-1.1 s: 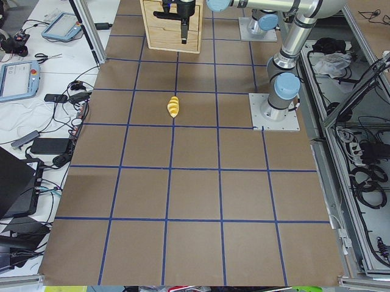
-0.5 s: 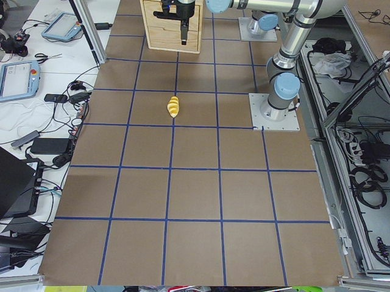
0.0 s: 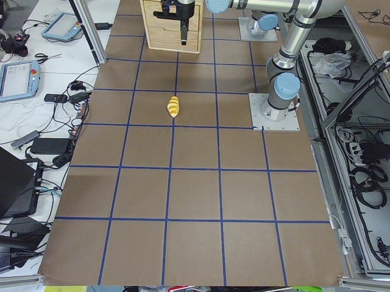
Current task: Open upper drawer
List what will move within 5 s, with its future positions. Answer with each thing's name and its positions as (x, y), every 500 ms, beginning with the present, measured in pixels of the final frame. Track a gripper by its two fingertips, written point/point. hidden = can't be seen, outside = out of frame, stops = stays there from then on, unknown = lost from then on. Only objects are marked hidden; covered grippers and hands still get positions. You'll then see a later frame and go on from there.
robot's left gripper: (184, 45)/(184, 33) (184, 46)/(185, 34) (179, 44)/(180, 30) (174, 35)/(172, 20) (174, 31)/(171, 16) (175, 31)/(173, 16) (175, 32)/(173, 17) (176, 34)/(175, 19) (176, 35)/(176, 21) (174, 37)/(175, 23) (170, 41)/(171, 27)

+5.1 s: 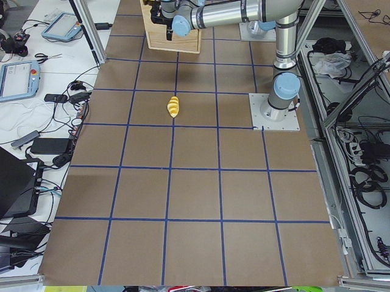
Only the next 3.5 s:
wooden drawer with black handle: (172, 14) (171, 19) (169, 24) (169, 26) stops
robot's left gripper: (169, 42)/(171, 28) (167, 49)/(168, 35) (164, 54)/(165, 39) (164, 57)/(164, 42) (167, 52)/(167, 36) (176, 47)/(177, 33) (184, 43)/(186, 31) (184, 43)/(186, 31)

